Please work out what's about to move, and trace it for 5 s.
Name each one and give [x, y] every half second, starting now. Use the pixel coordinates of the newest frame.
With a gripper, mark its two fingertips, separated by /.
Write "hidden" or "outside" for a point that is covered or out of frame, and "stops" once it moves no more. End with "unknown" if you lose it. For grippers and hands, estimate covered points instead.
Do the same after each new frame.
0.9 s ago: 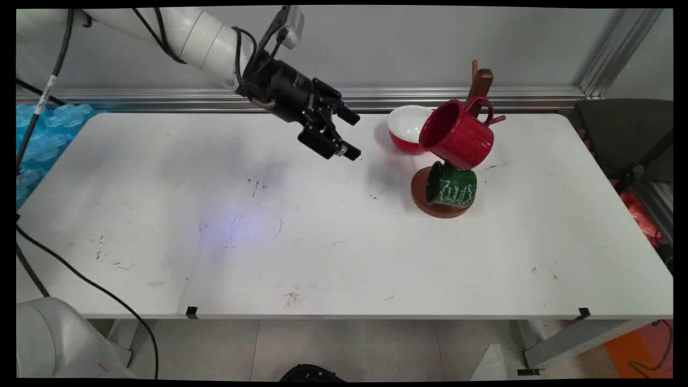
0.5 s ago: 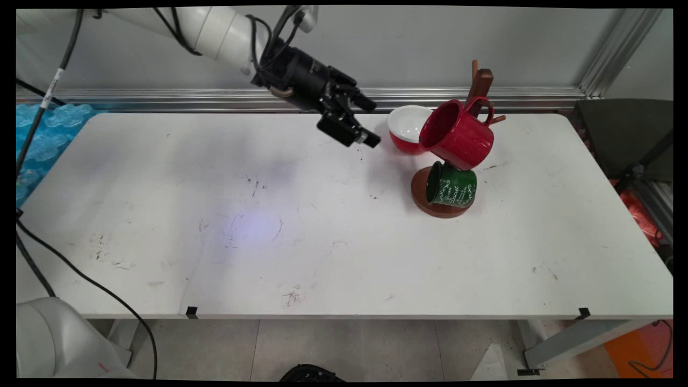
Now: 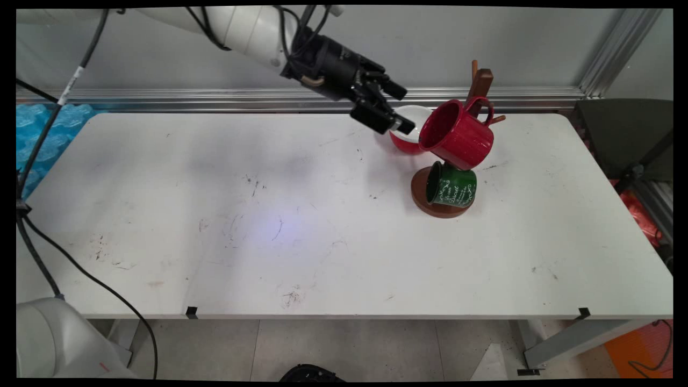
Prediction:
red mug: [458, 133] [458, 133] [458, 133] [461, 133] [465, 132] [468, 132] [469, 130] [466, 130] [414, 141] [363, 153] [325, 151]
robot gripper: [412, 129]/[404, 95] [438, 131]/[426, 97] [452, 139]/[443, 105] [456, 141]/[449, 118] [459, 143]/[453, 131] [460, 143]/[455, 137] [460, 141]/[455, 135] [457, 141]/[451, 134] [403, 153]/[399, 146] [350, 165]/[348, 157] [311, 164]/[310, 157]

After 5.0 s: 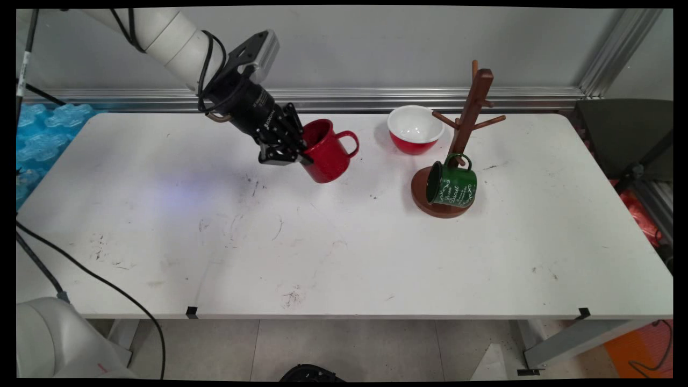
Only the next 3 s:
red mug: [325, 151] [313, 152] [298, 160] [285, 164] [277, 166] stops
robot gripper: [311, 164]/[310, 157] [299, 165]/[298, 158] [286, 173]/[285, 165] [273, 176]/[273, 168] [264, 177]/[265, 170] stops

